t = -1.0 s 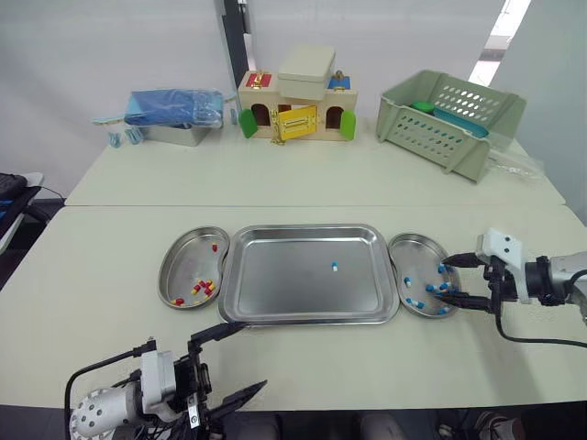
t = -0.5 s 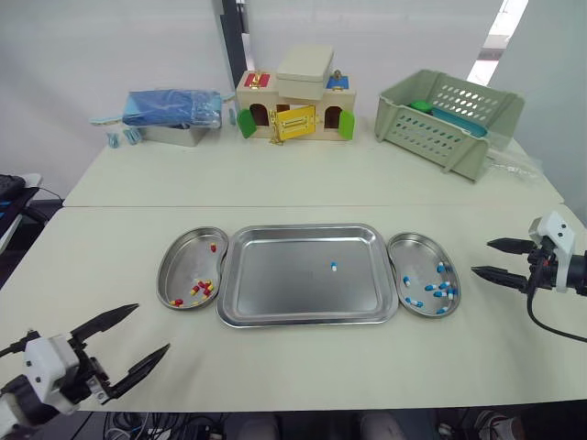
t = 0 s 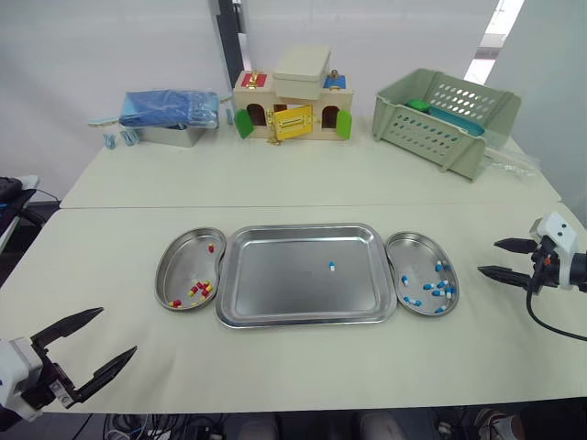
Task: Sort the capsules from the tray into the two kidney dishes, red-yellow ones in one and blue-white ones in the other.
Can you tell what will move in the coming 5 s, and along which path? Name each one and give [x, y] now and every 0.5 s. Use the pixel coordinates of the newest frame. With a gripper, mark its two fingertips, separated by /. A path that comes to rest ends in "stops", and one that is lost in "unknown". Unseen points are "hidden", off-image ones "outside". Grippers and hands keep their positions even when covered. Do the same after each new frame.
blue-white capsule: [332, 266] [332, 266] [332, 266] [332, 266] [332, 266] [342, 266] [355, 266] [388, 272] [419, 279] [401, 269] [401, 269]
left gripper: [104, 308]/[138, 346] [150, 307]/[181, 348] [216, 326]/[244, 375] [231, 331]/[260, 380] [231, 329]/[262, 379] [237, 330]/[265, 383] [244, 331]/[268, 388] [254, 333]/[273, 394] [262, 334]/[277, 398] [259, 331]/[273, 394] [169, 308]/[197, 346]
right gripper: [493, 244]/[477, 268] [464, 231]/[454, 259] [354, 234]/[351, 268] [324, 246]/[325, 280] [326, 257]/[325, 275] [337, 260]/[337, 273] [350, 260]/[350, 271] [384, 267]/[384, 277] [424, 272]/[421, 290] [427, 261]/[421, 296] [481, 251]/[469, 277]

